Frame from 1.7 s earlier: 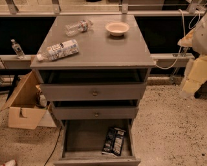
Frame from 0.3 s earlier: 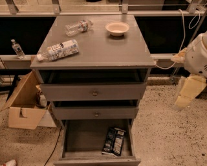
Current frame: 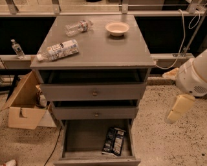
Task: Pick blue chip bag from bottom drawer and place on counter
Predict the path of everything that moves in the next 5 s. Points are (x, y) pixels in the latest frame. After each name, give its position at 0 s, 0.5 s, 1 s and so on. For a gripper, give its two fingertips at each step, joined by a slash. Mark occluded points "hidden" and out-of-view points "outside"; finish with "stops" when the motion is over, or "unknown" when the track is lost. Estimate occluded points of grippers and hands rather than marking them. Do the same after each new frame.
gripper with yellow fingers: (163, 76)/(168, 122) (154, 89)/(158, 132) (148, 98)/(151, 139) (143, 106)/(145, 145) (137, 114)/(139, 150) (132, 121)/(133, 154) (132, 121)/(133, 154) (128, 123)/(131, 152) (127, 123)/(130, 152) (126, 124)/(130, 152) (123, 124)/(129, 151)

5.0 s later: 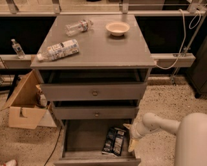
blue chip bag: (114, 142) (114, 142) (114, 142) (114, 142) (114, 142) (114, 142) (113, 141) (113, 140) (113, 138) (116, 139) (118, 139)
gripper with yellow fingers: (123, 124)/(129, 151) (121, 126)/(128, 151) (120, 127)/(128, 151) (116, 128)/(125, 153) (116, 130)/(124, 154) (116, 133)/(123, 154) (116, 134)/(121, 153) (115, 138)/(119, 150) (116, 140)/(118, 144) (118, 139)/(119, 143) (120, 138)/(121, 142)

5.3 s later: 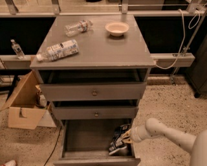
blue chip bag: (120, 139) (120, 141) (121, 142) (123, 137) (125, 131) (128, 124) (132, 115) (138, 105) (142, 98) (145, 93) (156, 81)
gripper with yellow fingers: (121, 138)/(122, 141) (120, 138)/(121, 141) (120, 139)/(121, 141) (124, 133)/(124, 135) (128, 127)/(128, 130) (131, 120)/(132, 124) (136, 112)/(136, 115) (141, 99)/(142, 103) (146, 92)/(147, 96) (150, 88)/(151, 92) (161, 75)/(162, 79)

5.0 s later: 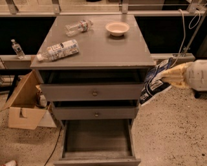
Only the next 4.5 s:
blue chip bag: (156, 81) (163, 63) (159, 52) (151, 45) (142, 39) (133, 41) (125, 44) (121, 44) (120, 46) (121, 48)
gripper with yellow fingers: (161, 75)/(162, 79) (168, 56)/(169, 61) (163, 44)/(165, 49) (153, 37)/(155, 42) (143, 30)/(145, 34) (134, 32)/(135, 36) (128, 32)/(129, 36) (124, 34)/(126, 37) (124, 24)/(132, 44) (124, 15)/(139, 51)

